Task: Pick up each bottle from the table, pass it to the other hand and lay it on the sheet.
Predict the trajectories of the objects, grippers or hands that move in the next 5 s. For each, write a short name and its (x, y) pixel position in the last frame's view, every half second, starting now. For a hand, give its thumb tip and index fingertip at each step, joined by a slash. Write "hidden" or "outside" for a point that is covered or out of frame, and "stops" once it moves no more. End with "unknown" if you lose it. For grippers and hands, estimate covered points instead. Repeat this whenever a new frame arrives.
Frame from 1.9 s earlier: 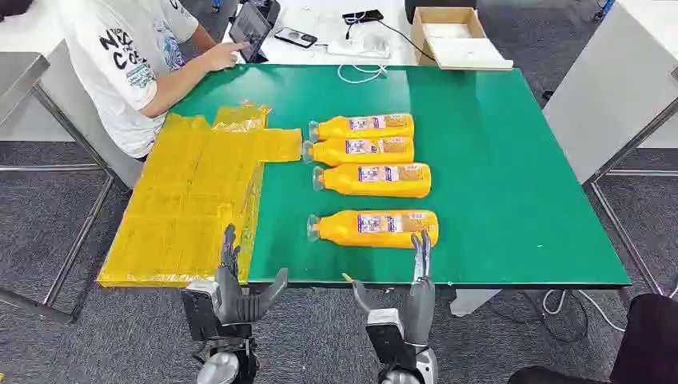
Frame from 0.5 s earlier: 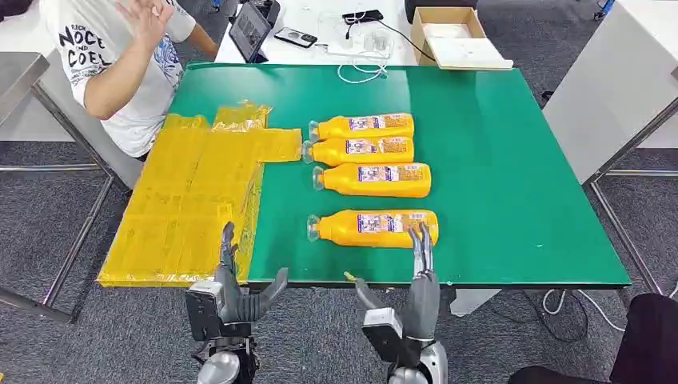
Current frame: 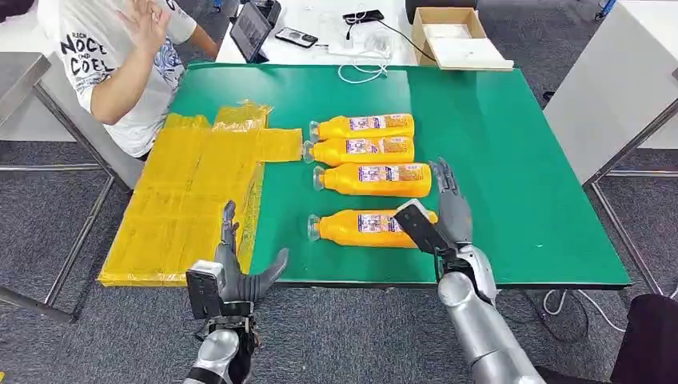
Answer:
orange bottle with clear cap: (376, 228) (376, 228) (376, 228) (376, 228) (376, 228) (375, 224) (373, 216) (378, 197) (414, 144) (368, 174) (323, 203)
orange bottle with clear cap: (374, 179) (374, 179) (374, 179) (374, 179) (374, 179) (374, 179) (374, 179) (374, 179) (375, 183) (383, 204) (390, 225)
left robot hand: (285, 249)/(232, 202) (286, 251)/(234, 203) (289, 251)/(238, 204) (289, 252)/(239, 206) (289, 254)/(239, 207) (289, 255)/(240, 209) (290, 258)/(243, 213) (290, 259)/(243, 213) (289, 253)/(241, 209) (297, 252)/(256, 205) (305, 250)/(272, 201)
right robot hand: (398, 221)/(432, 161) (388, 220)/(417, 168) (355, 250)/(373, 192) (356, 260)/(361, 199) (370, 256)/(376, 196) (386, 249)/(392, 194) (382, 242)/(388, 200) (384, 230)/(401, 190) (405, 194)/(447, 152) (370, 220)/(402, 175) (334, 245)/(356, 199)
human hand on the left: (158, 18)/(153, 7) (155, 27)/(149, 16) (155, 18)/(145, 5) (159, 6)/(169, 0) (143, 2)/(157, 0) (139, 3)/(146, 0) (150, 18)/(152, 11) (178, 54)/(185, 53) (240, 77)/(250, 85) (265, 98)/(277, 107) (289, 119)/(305, 128)
human hand on the right: outside outside (216, 45)/(221, 36) (230, 25)/(237, 15) (230, 22)/(239, 14) (214, 38)/(219, 28) outside outside outside outside outside

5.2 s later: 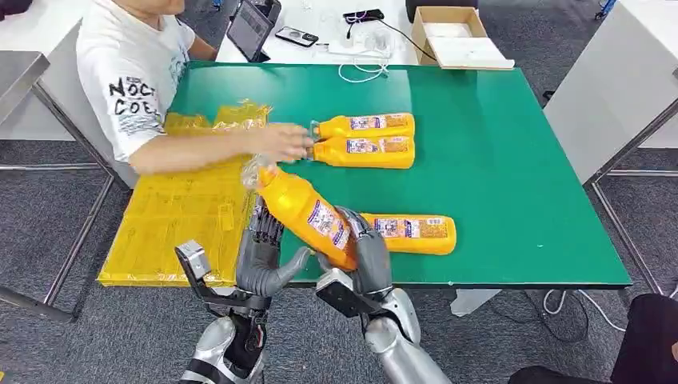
orange bottle with clear cap: (305, 215) (291, 221) (282, 226) (270, 232) (262, 239) (256, 232) (238, 205) (213, 170) (206, 191) (199, 213) (201, 219)
left robot hand: (308, 249)/(278, 199) (310, 249)/(279, 202) (315, 247)/(282, 199) (301, 246)/(276, 202) (291, 242)/(274, 208) (286, 233)/(271, 208) (265, 210)/(254, 188) (229, 182)/(222, 140) (228, 205)/(221, 166) (227, 228)/(221, 191) (234, 227)/(229, 192)
right robot hand: (320, 256)/(338, 208) (317, 269)/(319, 214) (306, 278)/(309, 219) (295, 282)/(298, 224) (288, 285)/(290, 228) (282, 285)/(291, 223) (291, 272)/(309, 202) (334, 243)/(345, 167) (348, 237)/(359, 157) (363, 231)/(372, 148) (364, 228)/(373, 150)
human hand on the left: (299, 127)/(316, 137) (162, 38)/(174, 38) outside outside outside outside outside outside outside (143, 51)/(159, 56) (151, 89)/(158, 97)
second person's hand: outside outside outside outside outside outside outside (572, 351)/(547, 345) (569, 350)/(540, 346) (565, 349)/(533, 347) (584, 354)/(556, 351)

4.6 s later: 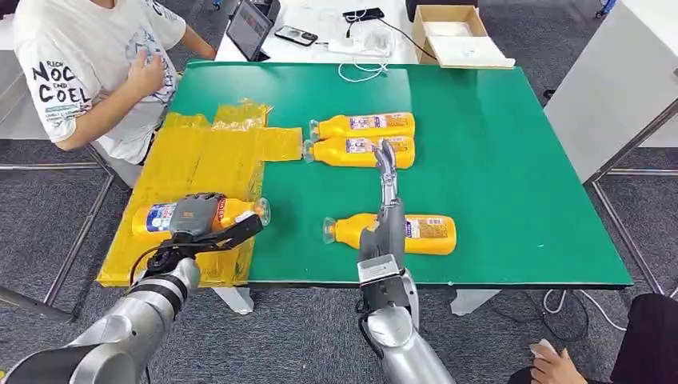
orange bottle with clear cap: (198, 217) (202, 219) (205, 220) (209, 222) (209, 211) (210, 163) (209, 113) stops
orange bottle with clear cap: (393, 233) (393, 233) (393, 233) (393, 233) (393, 233) (393, 233) (393, 233) (393, 233) (401, 215) (397, 216) (382, 217)
left robot hand: (227, 232)/(220, 196) (236, 225)/(231, 191) (246, 218)/(242, 186) (255, 211)/(252, 181) (234, 197)/(208, 167) (206, 179)/(143, 144) (213, 186)/(147, 143) (217, 187)/(152, 143) (225, 193)/(164, 149) (232, 197)/(173, 153) (238, 196)/(180, 153)
right robot hand: (366, 230)/(375, 146) (364, 227)/(372, 151) (362, 225)/(369, 156) (360, 222)/(367, 160) (343, 228)/(357, 171) (335, 243)/(357, 191) (365, 253)/(380, 196) (372, 253)/(386, 197) (407, 253)/(417, 197) (420, 255)/(429, 204) (410, 257)/(417, 211)
human hand on the left: (143, 51)/(159, 56) (153, 99)/(157, 107) (162, 147)/(156, 159) (172, 195)/(155, 210) (175, 192)/(161, 213) (177, 145)/(166, 159) (156, 68)/(168, 72) outside outside outside outside
second person's hand: (565, 349)/(532, 347) (589, 356)/(563, 353) (614, 362)/(593, 358) (639, 369)/(624, 364) (644, 376)/(629, 376) (647, 377)/(633, 376) (648, 376)/(634, 376) (646, 374)/(634, 371) outside outside (646, 377)/(634, 371)

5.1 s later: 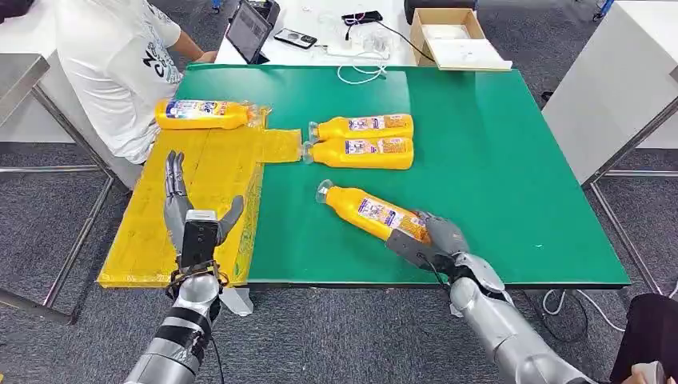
orange bottle with clear cap: (379, 216) (394, 161) (365, 186) (336, 211) (324, 222) (309, 223) (289, 228) (276, 235) stops
orange bottle with clear cap: (361, 152) (361, 152) (361, 152) (361, 152) (361, 152) (371, 185) (377, 220) (376, 238) stops
left robot hand: (239, 196)/(181, 153) (268, 211)/(214, 165) (282, 224)/(241, 179) (296, 237)/(268, 193) (301, 241)/(277, 197) (307, 242)/(282, 198) (312, 247)/(290, 195) (311, 250)/(294, 191) (302, 244)/(289, 203) (299, 242)/(288, 208) (302, 239)/(289, 204)
right robot hand: (408, 258)/(414, 212) (398, 216)/(438, 177) (375, 239)/(410, 196) (352, 261)/(383, 214) (341, 272)/(369, 224) (327, 273)/(356, 226) (312, 277)/(338, 228) (304, 284)/(323, 231) (305, 288)/(320, 234) (305, 290)/(319, 236) (298, 294)/(322, 232)
human hand on the left: outside outside outside (144, 31)/(159, 35) (250, 91)/(263, 105) (332, 167)/(341, 189) (335, 199)/(344, 219) (303, 185)/(313, 198) (164, 57)/(176, 64) (95, 4)/(110, 4) (87, 4)/(100, 1)

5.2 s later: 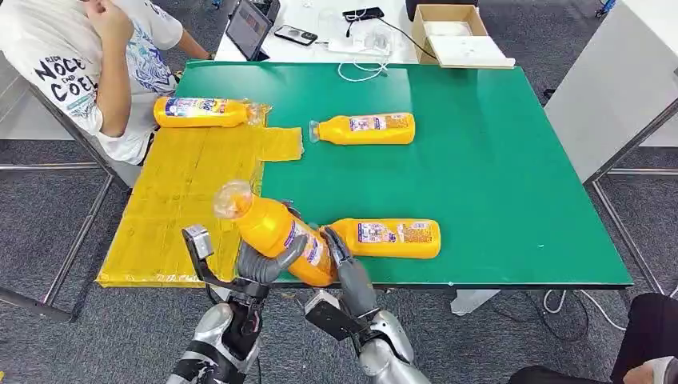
orange bottle with clear cap: (276, 233) (235, 198) (200, 174) (197, 197) (201, 220) (208, 216) (213, 217) (214, 217) (208, 196) (202, 168) (196, 140)
left robot hand: (304, 237)/(290, 202) (255, 206)/(243, 169) (216, 187)/(206, 147) (221, 210)/(212, 172) (229, 232)/(222, 196) (240, 217)/(227, 182) (243, 205)/(237, 175) (239, 198)/(238, 173) (234, 198)/(213, 169) (230, 198)/(182, 163) (226, 198)/(158, 159)
right robot hand: (293, 297)/(324, 229) (343, 269)/(364, 198) (383, 247)/(397, 172) (385, 244)/(399, 171) (384, 241)/(393, 172) (380, 239)/(387, 177) (380, 235)/(387, 180) (381, 234)/(388, 182) (379, 241)/(388, 187) (376, 249)/(389, 193) (374, 256)/(390, 197)
human hand on the left: (88, 4)/(100, 1) (91, 3)/(101, 5) (94, 2)/(104, 8) (93, 1)/(106, 12) (89, 4)/(103, 12) (108, 12)/(117, 18) (105, 19)/(114, 22) (135, 74)/(145, 78) (148, 99)/(156, 107) (155, 113)/(161, 125) (161, 116)/(164, 128)
second person's hand: (653, 366)/(638, 369) (611, 357)/(588, 351) (575, 350)/(546, 338) (567, 349)/(539, 339) (573, 347)/(540, 338) (594, 349)/(555, 339) (616, 347)/(579, 333) (645, 370)/(625, 367) outside outside outside

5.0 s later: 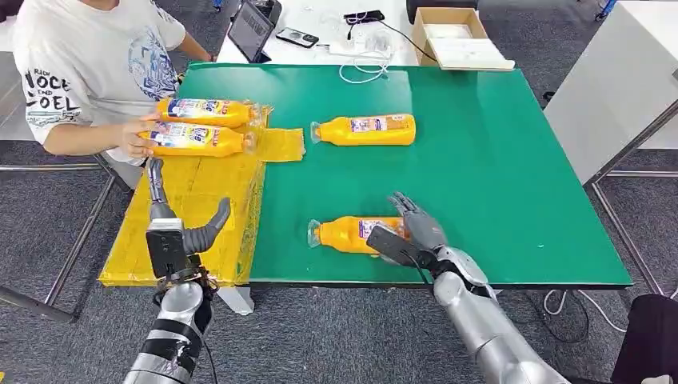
orange bottle with clear cap: (375, 236) (377, 222) (382, 209) (377, 207) (367, 198) (368, 179) (374, 172) (336, 205) (315, 221) (280, 229) (275, 230)
left robot hand: (226, 198)/(158, 159) (237, 202)/(174, 160) (244, 202)/(182, 161) (249, 205)/(188, 164) (251, 209)/(192, 169) (261, 215)/(209, 175) (282, 224)/(250, 179) (289, 235)/(271, 172) (293, 242)/(271, 179) (310, 249)/(297, 181) (302, 247)/(293, 182)
right robot hand: (374, 256)/(390, 197) (389, 255)/(398, 199) (396, 259)/(407, 204) (388, 258)/(404, 207) (376, 252)/(402, 203) (373, 238)/(409, 190) (376, 232)/(421, 186) (350, 262)/(383, 211) (334, 276)/(361, 223) (316, 286)/(331, 227) (311, 286)/(326, 228)
human hand on the left: (161, 116)/(164, 128) (155, 93)/(165, 112) outside (127, 3)/(150, 6) (136, 23)/(163, 28) (164, 52)/(175, 60) (167, 58)/(180, 66) stops

